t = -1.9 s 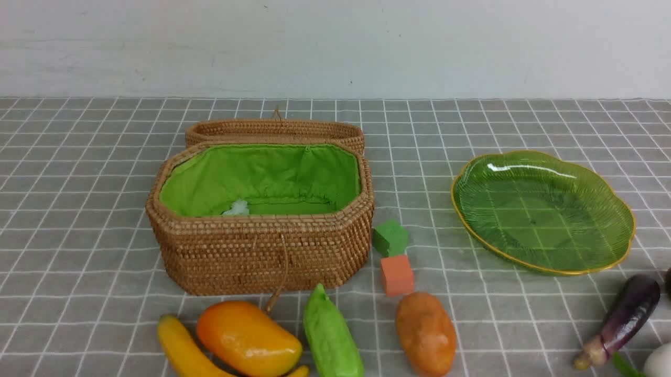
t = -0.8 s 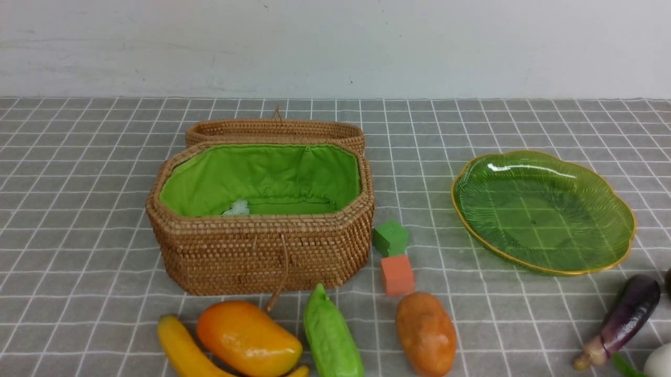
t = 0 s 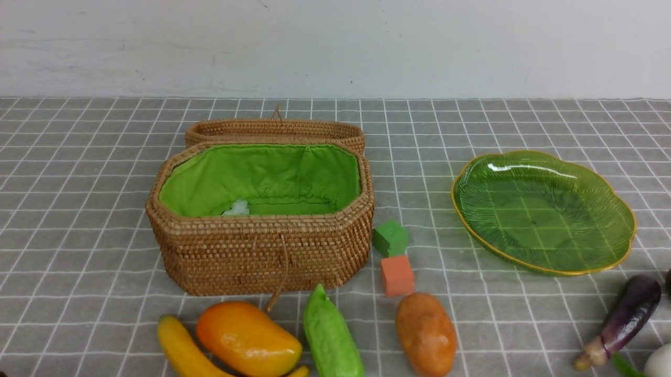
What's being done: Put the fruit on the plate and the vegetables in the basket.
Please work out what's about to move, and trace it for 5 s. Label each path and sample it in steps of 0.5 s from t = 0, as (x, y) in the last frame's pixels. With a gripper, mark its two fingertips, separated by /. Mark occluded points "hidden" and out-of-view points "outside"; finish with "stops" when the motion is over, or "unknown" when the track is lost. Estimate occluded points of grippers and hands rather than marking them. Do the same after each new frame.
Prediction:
yellow banana: (210, 368) (210, 368) (210, 368) (211, 368) (211, 369) (208, 372) (195, 375) (146, 370) (243, 311) (435, 216) (513, 207)
robot's left gripper: outside outside outside (66, 337)/(103, 317) outside/(200, 359) outside/(203, 353) outside/(199, 362) (131, 376)/(162, 363) (133, 142)/(164, 129) (409, 134)/(436, 127) (502, 165)/(528, 163)

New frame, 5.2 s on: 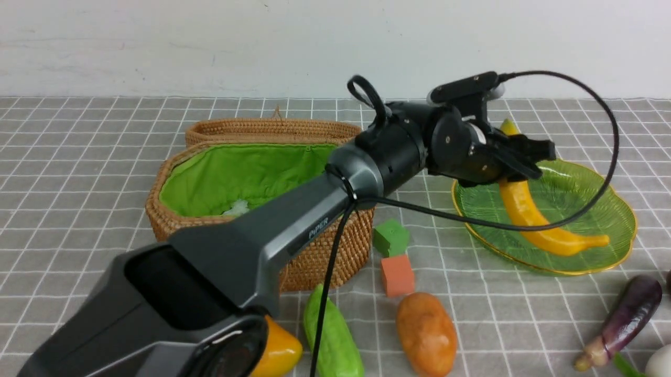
orange mango: (248, 338) (248, 338) (248, 338) (248, 338) (248, 337) (247, 333) (246, 329) (234, 343) (245, 345) (307, 288) (446, 206)
robot's left gripper: (502, 174)/(531, 170) (465, 160)/(507, 160) outside (155, 306)/(208, 276) (222, 351)/(265, 327) (226, 344)/(270, 325) (222, 339)/(266, 324) (206, 355)/(254, 344) (218, 355)/(266, 343) (268, 302)/(316, 289) (408, 194)/(455, 184)

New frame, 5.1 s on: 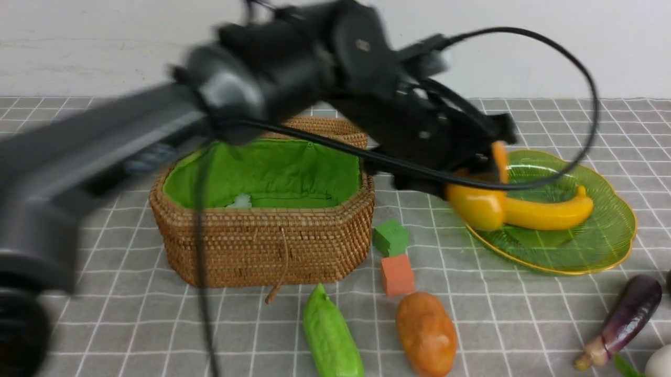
orange mango: (477, 188) (546, 213) (543, 226) (540, 237) stops
green gourd: (333, 338) (333, 338) (333, 338) (333, 338) (331, 339) (329, 339) (299, 232) (266, 194) (272, 193) hidden hidden
robot's left gripper: (457, 190)/(504, 181) (528, 228)/(570, 215) (517, 243)/(569, 234) (428, 150)/(497, 157) (312, 319)/(375, 324) (311, 349)/(354, 354) (267, 242)/(319, 238) (208, 180)/(246, 157) (234, 164)/(276, 136) (314, 213)/(365, 197) (398, 323)/(451, 321)

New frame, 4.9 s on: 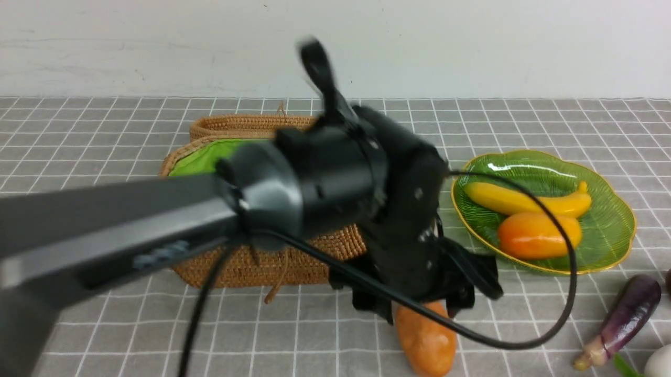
brown potato: (426, 334) (430, 334) (416, 284) (344, 178) (255, 178) (245, 206) stops
robot's left gripper: (393, 310)/(449, 309) (409, 327)/(458, 326) (414, 304)/(466, 307) (253, 114)/(306, 108) (241, 177)/(288, 170) (216, 138)/(264, 135) (67, 15)/(67, 15) outside outside outside outside

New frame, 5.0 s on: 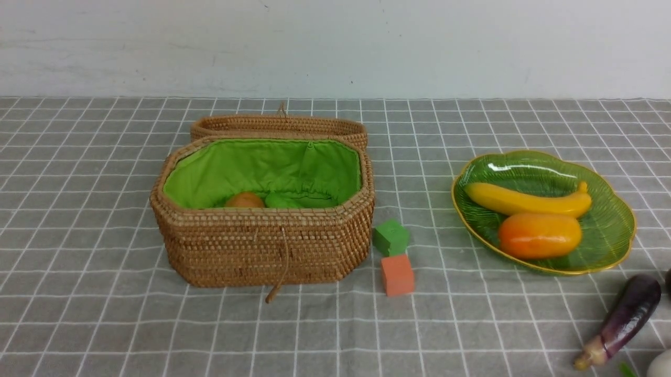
white radish with green leaves: (663, 370) (663, 370) (663, 370) (663, 370) (663, 370) (663, 370) (663, 370) hidden hidden hidden (596, 168)
robot's right gripper: outside outside outside outside outside outside outside outside outside outside (588, 63)/(617, 86)

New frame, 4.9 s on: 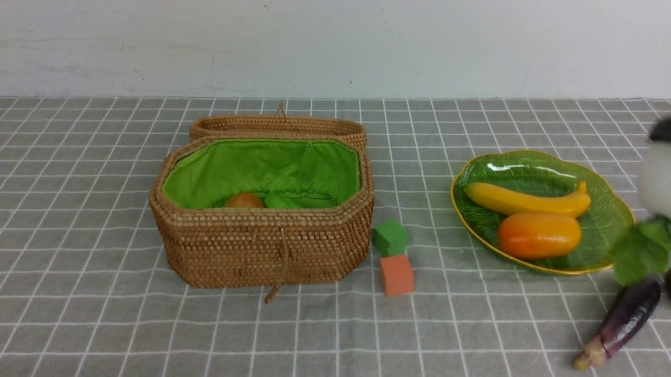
yellow banana: (527, 202) (527, 202) (527, 202) (527, 202) (527, 202) (522, 197) (513, 189) (502, 181) stops
orange mango: (540, 237) (540, 237) (540, 237) (540, 237) (540, 237) (529, 226) (506, 214) (478, 201) (479, 195) stops
white radish with green leaves: (657, 194) (349, 65) (297, 182) stops
purple eggplant: (623, 319) (623, 319) (623, 319) (623, 319) (623, 319) (605, 310) (463, 232) (289, 138) (250, 170) (248, 181) (247, 181)
green leaf-shaped plate: (543, 213) (543, 213) (543, 213) (543, 213) (543, 213) (533, 202) (517, 193) (500, 185) stops
robot's right gripper: (649, 127)/outside (316, 3)/(352, 6) (261, 58)/(312, 52) (430, 141)/(479, 127) (598, 303)/(652, 329) (589, 318)/(619, 332) (438, 139)/(461, 140) (254, 126)/(276, 119) (265, 162)/(304, 144) (626, 138)/outside outside

